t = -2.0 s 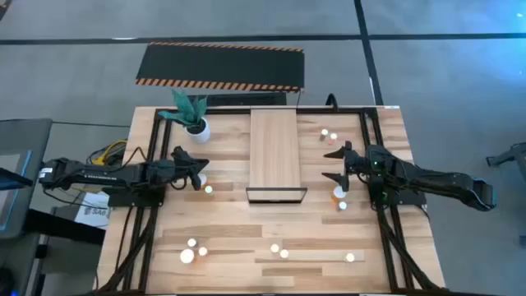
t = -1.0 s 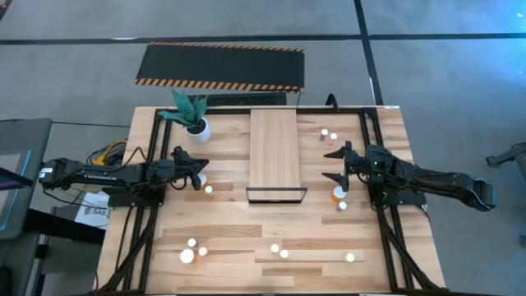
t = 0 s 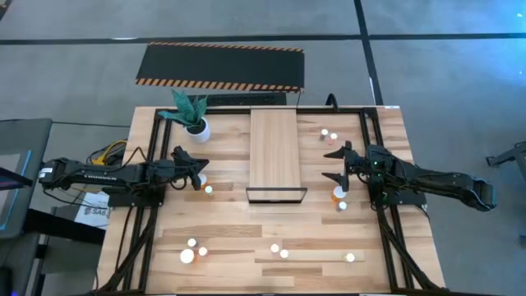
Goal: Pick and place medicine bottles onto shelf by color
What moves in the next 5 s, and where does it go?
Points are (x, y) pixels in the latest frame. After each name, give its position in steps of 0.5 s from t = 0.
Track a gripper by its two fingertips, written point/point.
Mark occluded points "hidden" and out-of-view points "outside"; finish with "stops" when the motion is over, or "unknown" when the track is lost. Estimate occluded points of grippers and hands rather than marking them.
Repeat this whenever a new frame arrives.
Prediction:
robot's left gripper: (209, 160)/(209, 161) (208, 159)/(209, 159) (209, 159)/(209, 160) (211, 164)/(211, 164) (211, 166)/(211, 166) (211, 166)/(211, 166) (211, 166)/(211, 166) (210, 157)/(211, 158) (206, 163)/(207, 163) (201, 176)/(202, 176) (199, 176)/(204, 178)

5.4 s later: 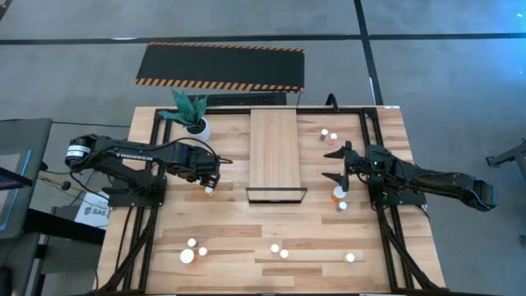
large orange bottle with white cap: (201, 181) (201, 181) (201, 181) (201, 181) (204, 179) (215, 170) (226, 161) (238, 157) hidden hidden hidden
robot's left gripper: (196, 175)/(207, 179) (196, 176)/(208, 178) (197, 177)/(208, 179) (197, 178)/(208, 180) (198, 178)/(207, 180) (202, 171)/(211, 174) (216, 157)/(224, 162) (232, 151)/(239, 157) (247, 155)/(253, 162) (255, 150)/(260, 158) (255, 151)/(261, 159)

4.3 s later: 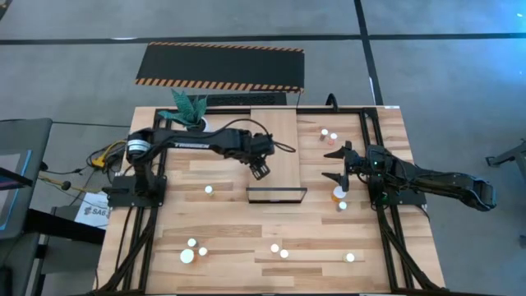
robot's left gripper: (254, 152)/(260, 160) (255, 152)/(261, 160) (256, 151)/(262, 158) (258, 149)/(265, 159) (258, 145)/(267, 158) (246, 138)/(256, 153) (241, 141)/(248, 157) (249, 151)/(254, 168) (252, 148)/(258, 164) (257, 146)/(263, 161) (257, 146)/(263, 161)

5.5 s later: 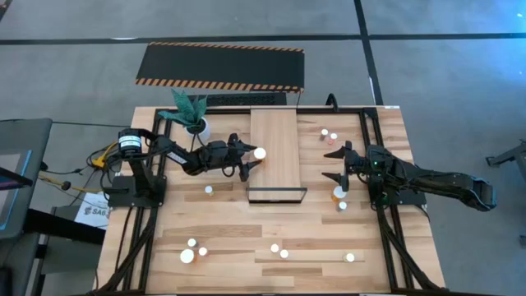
large orange bottle with white cap: (260, 155) (261, 152) (261, 147) (261, 139) (261, 131) (261, 125) (260, 122) stops
robot's left gripper: (258, 148)/(262, 160) (261, 147)/(264, 155) (262, 143)/(265, 151) (263, 133)/(266, 140) (262, 126)/(266, 132) (259, 120)/(263, 126) (259, 118)/(263, 123) (260, 117)/(264, 123) (259, 116)/(264, 123) (259, 117)/(266, 126) (249, 123)/(258, 133)

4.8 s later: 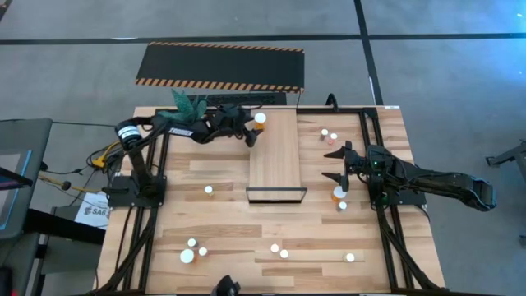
robot's left gripper: (255, 119)/(263, 130) (236, 135)/(247, 145) (211, 163)/(224, 169) (203, 178)/(218, 182) (202, 184)/(219, 186) (203, 188)/(220, 190) (206, 188)/(217, 189) (210, 188)/(213, 189) (216, 179)/(220, 180) (227, 155)/(231, 157) (240, 148)/(243, 150)

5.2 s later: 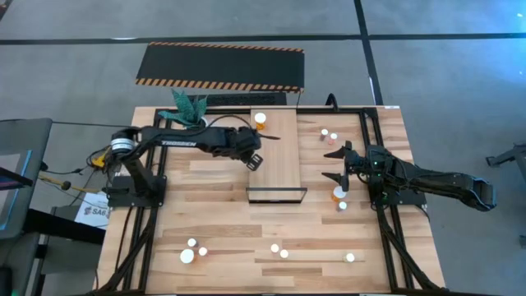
robot's left gripper: (247, 149)/(250, 152) (256, 144)/(259, 147) (261, 140)/(264, 143) (260, 139)/(263, 141) (258, 136)/(261, 139) (255, 138)/(258, 141) (256, 137)/(259, 139) stops

